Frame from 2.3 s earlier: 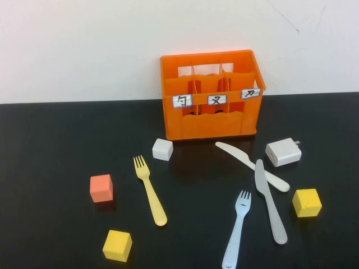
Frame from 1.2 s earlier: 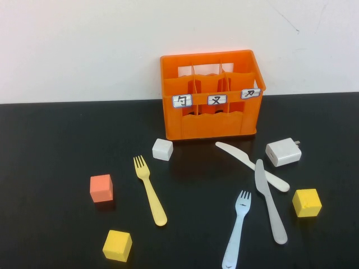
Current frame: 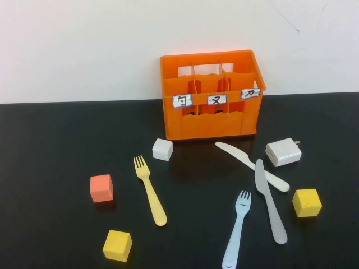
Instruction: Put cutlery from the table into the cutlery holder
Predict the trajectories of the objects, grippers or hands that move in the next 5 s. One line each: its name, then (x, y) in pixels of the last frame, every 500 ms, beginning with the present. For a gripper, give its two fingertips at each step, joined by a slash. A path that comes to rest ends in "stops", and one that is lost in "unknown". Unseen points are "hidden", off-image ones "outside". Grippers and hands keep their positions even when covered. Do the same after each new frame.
yellow plastic fork: (150, 192) (150, 192) (150, 192) (150, 192) (150, 192) (150, 192) (150, 192) (150, 191) (150, 191) (148, 193) (144, 197)
robot's left gripper: outside outside outside outside (53, 223)/(53, 223) (143, 193)/(143, 193) (159, 185)/(159, 185) (140, 179)/(151, 177) (141, 185)/(156, 180) (141, 188)/(156, 184) (147, 189)/(153, 189)

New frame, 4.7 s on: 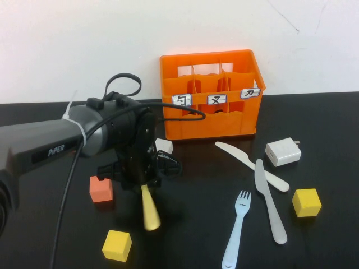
yellow plastic fork: (146, 195) (142, 198) (149, 132) (191, 45) (206, 37) (214, 49) (218, 62) (218, 74) (219, 87) stops
robot's left gripper: (144, 189)/(155, 188) (145, 190)/(151, 190) (150, 127)/(157, 127) (190, 15)/(197, 14) (216, 35)/(222, 35) (221, 41)/(227, 42) (215, 50)/(227, 51) (204, 36)/(208, 36) (144, 67)/(145, 67) (82, 181)/(82, 181) (61, 243)/(61, 243)
robot's right gripper: outside outside outside outside outside outside outside outside outside (333, 226)/(333, 226) (295, 214)/(295, 214)

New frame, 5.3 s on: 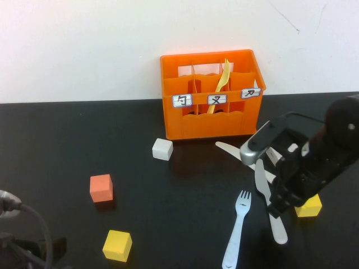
robot's right gripper: (275, 202)/(275, 202) (262, 198)/(274, 188) (262, 205)/(278, 195) (260, 208)/(275, 194) (260, 208)/(274, 194) (264, 206)/(270, 200) (267, 205)/(271, 201) (263, 154)/(263, 154) (275, 185)/(275, 185) (267, 213)/(278, 197) (270, 216)/(282, 201)

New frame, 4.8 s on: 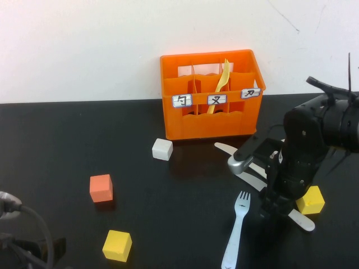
grey plastic knife: (274, 200) (272, 202) (270, 197) (264, 153) (248, 74) (250, 38) (249, 40) (248, 44) (245, 68) (238, 92) (232, 95)
robot's right gripper: (270, 215)/(282, 200) (273, 212)/(278, 206) (273, 210)/(277, 205) (269, 168)/(274, 163) (244, 77)/(250, 72) (248, 50)/(255, 47) (241, 45)/(247, 42) (244, 60)/(250, 57) (238, 66)/(254, 60) (270, 64)/(272, 63) (266, 157)/(266, 157)

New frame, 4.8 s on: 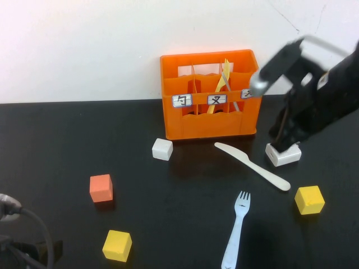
white plastic knife: (252, 166) (252, 166) (252, 166) (252, 166) (252, 167) (251, 169) (252, 168) (234, 172) (213, 137) (237, 43) (259, 12)
robot's right gripper: (274, 132)/(274, 132) (255, 178)/(259, 171) (249, 170)/(258, 156) (257, 180)/(267, 166) (260, 187)/(269, 174) (264, 184)/(269, 178) (268, 183)/(273, 177) (250, 188)/(255, 182) (230, 167)/(234, 161) (237, 58)/(245, 52) (254, 30)/(264, 27)

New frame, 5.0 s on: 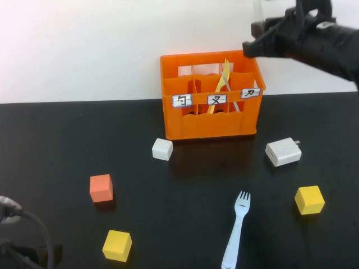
white plastic knife: (259, 12) (254, 32) (252, 35) (252, 36) (249, 39) (240, 75) (235, 93) stops
light blue plastic fork: (237, 231) (237, 231) (237, 231) (237, 231) (237, 231) (237, 231) (237, 231) (237, 231) (237, 231) (237, 231) (263, 234)
robot's right gripper: (254, 30)/(264, 27) (250, 56)/(259, 54) (250, 66)/(258, 64) (249, 66)/(258, 64) (248, 67)/(256, 64) (240, 73)/(254, 69) (234, 66)/(250, 59) (227, 122)/(227, 121) (211, 214)/(211, 214) (218, 244)/(218, 244) (249, 253)/(250, 253)

